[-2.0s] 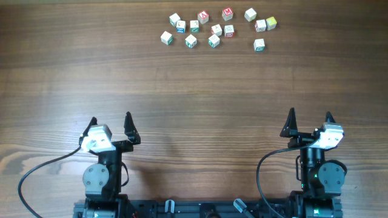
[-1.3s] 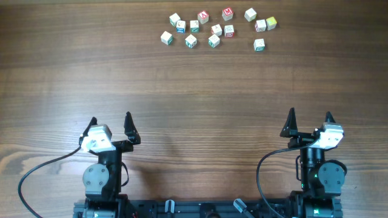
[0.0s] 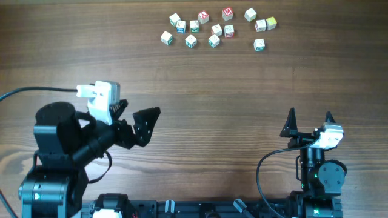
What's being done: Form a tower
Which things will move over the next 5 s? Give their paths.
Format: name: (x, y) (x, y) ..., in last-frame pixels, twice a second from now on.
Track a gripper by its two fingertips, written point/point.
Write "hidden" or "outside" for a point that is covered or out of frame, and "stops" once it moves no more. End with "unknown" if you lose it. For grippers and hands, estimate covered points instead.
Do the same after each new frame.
white block with green letters: (191, 41) (191, 41) (191, 41) hidden hidden hidden hidden hidden hidden (217, 89) (217, 89)
robot's left gripper: (128, 101)/(158, 109) (143, 42)/(171, 36) (174, 28)/(200, 29) (181, 42)/(192, 43) (179, 41)/(187, 41) (213, 80)/(222, 80) (209, 90)/(218, 89) (213, 93)/(222, 92) (205, 94)/(228, 94) (189, 24)/(223, 22) (197, 30)/(222, 33)

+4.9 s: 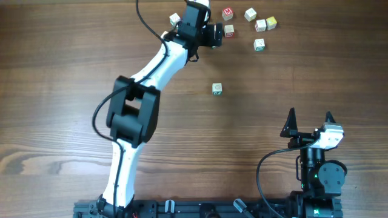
robot's left gripper: (194, 28)/(220, 30) (208, 41)/(216, 42) (211, 50)/(218, 51) (210, 85)/(217, 84) (210, 86)/(217, 85) (218, 85)/(224, 84) (213, 86)/(220, 86) (209, 89)/(222, 88) (208, 87)/(226, 86) (212, 86)/(222, 85) (203, 85)/(230, 83)

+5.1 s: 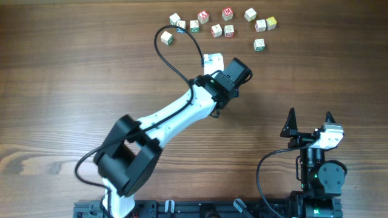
white block with red face: (229, 31) (229, 31) (229, 31) (229, 31) (229, 31) (229, 31) (229, 31) hidden (230, 31) (234, 33) (236, 34)
robot's left gripper: (197, 85)/(226, 83) (152, 90)/(185, 82) (84, 111)/(122, 89) (87, 111)/(125, 91) (87, 110)/(126, 90) (90, 111)/(129, 92) stops
robot's right gripper: (292, 109)/(326, 112) (292, 109)/(326, 112) (292, 109)/(326, 112) (289, 107)/(297, 114) (295, 95)/(314, 101) (295, 70)/(317, 83) (257, 25)/(283, 34) (218, 30)/(239, 27) (226, 32)/(233, 30) (240, 4)/(248, 3) (234, 43)/(242, 43)

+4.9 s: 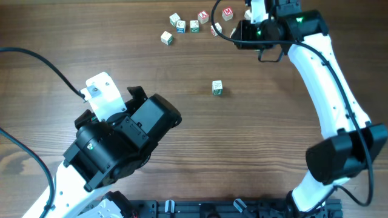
robot's right gripper: (233, 38)/(241, 38) (222, 69)/(231, 68) (217, 80)/(224, 79) (213, 82)/(221, 81) (212, 83)/(225, 81) (205, 88)/(231, 85) (207, 91)/(228, 89) (211, 91)/(222, 90) (208, 90)/(224, 89) (203, 92)/(229, 92) (202, 91)/(229, 92)

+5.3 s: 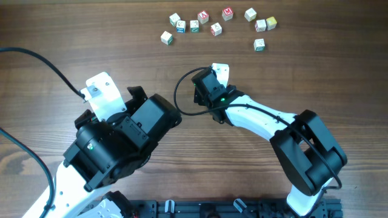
robot's right gripper: (202, 89)/(225, 90) (209, 89)/(225, 91) (213, 90)/(221, 90) (205, 91)/(231, 93) (200, 73)/(230, 77) (201, 70)/(229, 73) (205, 82)/(232, 84) (211, 84)/(227, 86) (214, 84)/(224, 85) (210, 83)/(226, 85) (209, 82)/(224, 85)

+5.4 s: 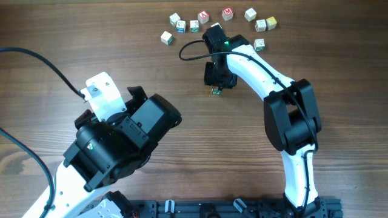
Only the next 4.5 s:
robot's right gripper: (211, 83)/(222, 85) (212, 84)/(221, 85) (201, 83)/(227, 84) (214, 69)/(235, 44) (210, 97)/(218, 75) (213, 96)/(218, 77) (214, 92)/(218, 79) (208, 86)/(221, 66) (202, 61)/(230, 68) (207, 75)/(233, 82)

